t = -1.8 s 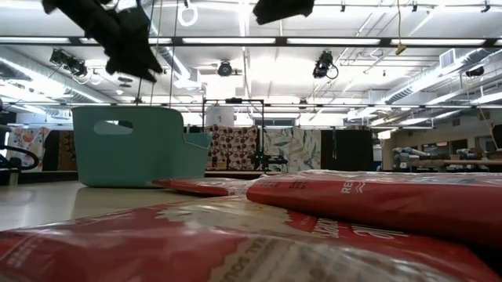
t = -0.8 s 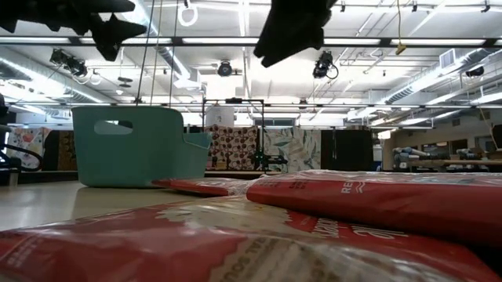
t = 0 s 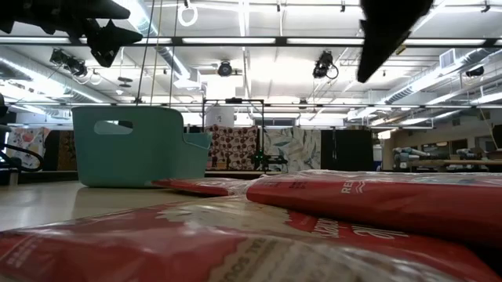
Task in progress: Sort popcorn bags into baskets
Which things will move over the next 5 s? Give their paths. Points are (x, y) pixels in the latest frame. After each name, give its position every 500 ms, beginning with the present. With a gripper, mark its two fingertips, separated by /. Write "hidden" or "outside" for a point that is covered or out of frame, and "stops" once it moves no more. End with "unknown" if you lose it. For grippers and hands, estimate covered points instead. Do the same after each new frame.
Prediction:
red popcorn bag: (221, 186) (221, 186) (221, 186) (221, 186) (221, 186) (221, 186) (221, 186) (219, 186) (209, 170) (199, 134) (196, 118)
robot's left gripper: (142, 39)/(131, 18) (142, 39)/(131, 18) (142, 39)/(131, 18) (140, 45)/(128, 24) (140, 64)/(124, 43) (143, 85)/(129, 76) (156, 81)/(143, 74) (153, 76)/(138, 68) (146, 81)/(129, 73) (149, 79)/(126, 73) (164, 75)/(148, 58)
robot's right gripper: (362, 79)/(362, 83) (387, 149)/(384, 140) (347, 168)/(347, 164) (290, 157)/(284, 148) (278, 179)/(268, 161) (303, 179)/(291, 161) (297, 197)/(284, 177) (277, 193)/(269, 179) (266, 175)/(266, 175) (240, 84)/(240, 84) (233, 73)/(233, 73)

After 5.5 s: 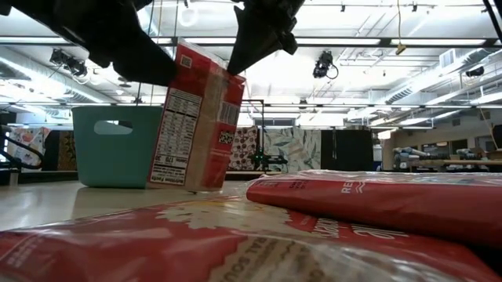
red popcorn bag: (196, 119) (184, 118) (180, 105) (172, 108) (163, 115) (153, 123) hidden hidden hidden hidden hidden
robot's left gripper: (185, 86)/(183, 75) (189, 87)/(189, 83) (185, 71)/(184, 69) outside (169, 22)/(169, 23) (154, 86)/(153, 87) (152, 116)/(150, 117) (153, 117)/(147, 121) (173, 94)/(155, 107) (190, 24)/(181, 16) outside
robot's right gripper: (232, 72)/(232, 72) (224, 66)/(224, 66) (221, 36)/(225, 42) outside (267, 22)/(275, 28) (259, 14)/(267, 23) (259, 13)/(265, 23) (259, 16)/(266, 26) (258, 14)/(265, 24) (281, 44)/(284, 49) (257, 47)/(262, 60)

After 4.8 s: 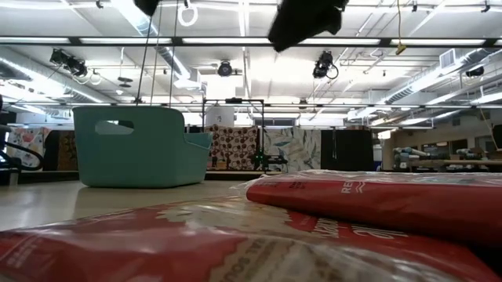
red popcorn bag: (388, 200) (388, 200) (388, 200) (388, 200) (388, 200) (385, 197) (359, 195) (318, 192) (276, 190) stops
robot's left gripper: outside (143, 20)/(119, 2) (146, 39)/(106, 16) (149, 30)/outside (154, 32)/(105, 0) (148, 12)/outside outside outside (98, 51)/(55, 37) (128, 96)/(95, 99) (181, 130)/(156, 150)
robot's right gripper: (270, 42)/(276, 52) (253, 42)/(255, 59) (408, 11)/(389, 50) outside outside outside (395, 182)/(390, 171) (265, 134)/(267, 130) (236, 33)/(238, 36) (233, 33)/(235, 39) (293, 70)/(292, 76)

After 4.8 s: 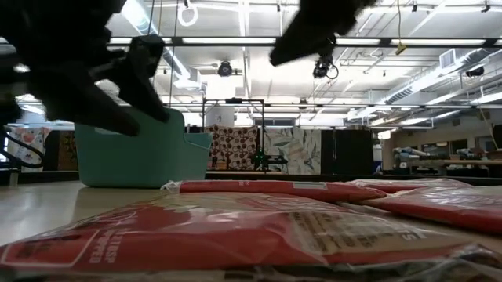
red popcorn bag: (276, 190) (276, 190) (292, 190) (292, 191) (290, 191) (284, 179) (243, 116) (189, 69) (170, 80) (152, 91) (154, 107)
red popcorn bag: (238, 235) (238, 235) (238, 235) (236, 235) (240, 236) (245, 237) (251, 239) (260, 240) stops
robot's left gripper: (169, 119)/(144, 134) (187, 162)/(160, 187) (213, 166)/(192, 192) (205, 182)/(181, 206) (207, 189)/(193, 200) (206, 173)/(205, 173) (207, 52)/(207, 52) (190, 12)/(190, 12) (177, 17)/(177, 17) (153, 47)/(153, 47) (153, 86)/(153, 86)
robot's right gripper: (272, 59)/(272, 64) (306, 54)/(304, 63) (312, 44)/(310, 53) (312, 65)/(310, 75) (308, 53)/(306, 64) (308, 54)/(306, 64) (304, 59)/(303, 68) (299, 54)/(300, 61) (296, 47)/(297, 55) (295, 44)/(296, 52) (293, 38)/(294, 46)

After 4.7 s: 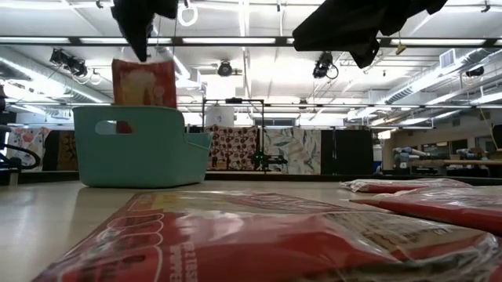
red popcorn bag: (145, 96) (160, 115) (174, 135) hidden hidden hidden hidden hidden hidden hidden hidden
red popcorn bag: (260, 240) (260, 240) (260, 240) (260, 240) (260, 240) (260, 240) (260, 240) (260, 240) (260, 240) (260, 240) (220, 208)
robot's left gripper: (143, 63)/(143, 63) (159, 96)/(159, 96) (182, 114)/(182, 114) (192, 102)/(190, 102) (205, 66)/(199, 59) (182, 88)/(167, 81) (161, 96)/(137, 96) (156, 141)/(117, 157) (168, 184)/(130, 214) (170, 193)/(141, 213) (162, 167)/(161, 168)
robot's right gripper: (294, 40)/(295, 48) (293, 38)/(294, 46) (291, 33)/(292, 42) (292, 33)/(292, 42) (298, 57)/(299, 65) (314, 74)/(316, 80) (309, 67)/(311, 74) (307, 61)/(308, 68) stops

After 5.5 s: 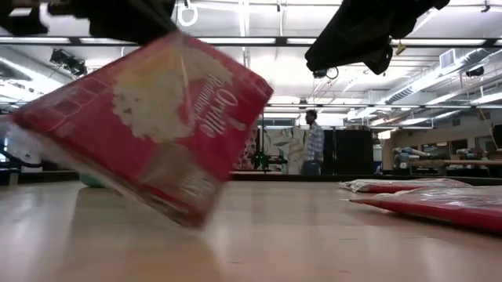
red popcorn bag: (153, 125) (177, 52) (182, 55) (177, 81) (175, 108) (176, 135) (177, 148) stops
robot's left gripper: (187, 45)/(187, 45) outside (185, 17)/(185, 17) (183, 46)/(183, 46) (163, 73)/(163, 73) (166, 99)/(165, 99) (182, 66)/(179, 63) (178, 46)/(170, 37) (188, 24)/(178, 12) (198, 38)/(190, 27) (190, 62)/(181, 55)
robot's right gripper: (307, 61)/(309, 68) (306, 59)/(308, 67) (305, 57)/(306, 64) (304, 57)/(306, 64) (303, 54)/(304, 62) (309, 48)/(310, 56) (309, 48)/(310, 57) (328, 76)/(329, 83) (335, 95)/(335, 100) (328, 110)/(330, 112) (275, 104)/(280, 107)

